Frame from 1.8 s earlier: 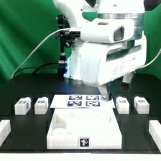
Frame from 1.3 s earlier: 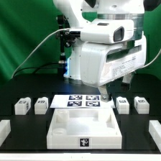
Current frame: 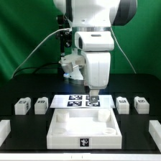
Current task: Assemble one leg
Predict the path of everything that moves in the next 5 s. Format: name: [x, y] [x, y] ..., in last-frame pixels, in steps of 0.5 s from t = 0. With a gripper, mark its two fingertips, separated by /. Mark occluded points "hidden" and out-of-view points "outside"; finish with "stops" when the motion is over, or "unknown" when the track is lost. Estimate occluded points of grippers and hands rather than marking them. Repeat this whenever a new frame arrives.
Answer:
white square tabletop: [84, 128] [84, 128] [84, 128] [84, 128] [85, 129] [94, 131] [114, 136] [123, 138] stops
gripper: [92, 101]/[88, 93] [87, 106]/[84, 98] [86, 120]/[85, 110] [85, 116]/[85, 114] [85, 115]/[85, 115] [91, 118]/[91, 117] [115, 126]/[115, 125] [119, 126]/[118, 125] [119, 130]/[117, 122] [119, 132]/[116, 120] [118, 132]/[117, 120]

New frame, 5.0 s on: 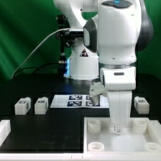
white table leg with tags: [142, 105] [142, 105] [142, 105] [142, 105] [142, 105] [142, 105] [142, 105] [142, 105] [143, 105] [142, 102] [140, 96]
gripper: [118, 132]/[117, 120] [128, 114]/[139, 106] [131, 112]/[153, 107] [135, 110]/[158, 107] [138, 106]/[160, 104] [137, 107]/[159, 104] [135, 106]/[156, 105] [134, 108]/[155, 106] [140, 107]/[149, 107] [140, 107]/[149, 107] [139, 96]/[150, 95]

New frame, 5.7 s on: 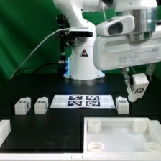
white table leg with tags: [137, 87] [142, 95] [147, 102] [151, 111] [154, 121] [155, 126] [155, 130] [156, 130] stops
gripper: [133, 84]/[144, 82] [125, 73]/[138, 71] [124, 87]/[138, 86] [150, 104]/outside [146, 114]/[160, 112] [146, 122]/[160, 119] [149, 123]/outside [141, 124]/outside [140, 125]/outside [140, 127]/outside [147, 117]/outside

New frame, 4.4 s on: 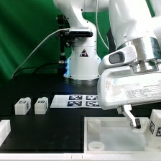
white table leg with tags: [157, 131] [157, 131] [157, 131] [156, 131] [153, 129] [154, 130] [152, 129] [156, 130] [157, 130] [155, 130] [154, 129]
gripper: [140, 128]/outside [149, 116]/outside [142, 121]/outside [136, 124]/outside [144, 123]/[160, 120] [146, 122]/outside [147, 119]/[159, 124] [159, 119]/outside [149, 117]/outside [142, 121]/outside [151, 122]/outside

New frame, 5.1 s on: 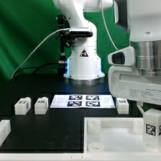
gripper: [152, 122]/outside outside [158, 120]/outside [144, 121]/outside [140, 124]/outside [149, 124]/outside [150, 124]/[159, 130] [150, 122]/outside [143, 123]/outside [140, 127]/outside [146, 127]/outside

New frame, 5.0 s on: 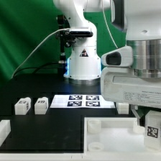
white table leg with tags: [155, 131] [154, 131] [154, 132] [154, 132] [155, 132] [155, 132] [156, 132] [155, 132] [155, 132] [154, 132] [151, 132]
gripper: [146, 127]/outside [147, 126]/[155, 132] [153, 124]/[156, 132] [144, 123]/outside [137, 125]/outside [148, 125]/outside [156, 124]/[159, 131] [154, 123]/outside [143, 123]/outside [132, 128]/outside [144, 128]/[160, 130]

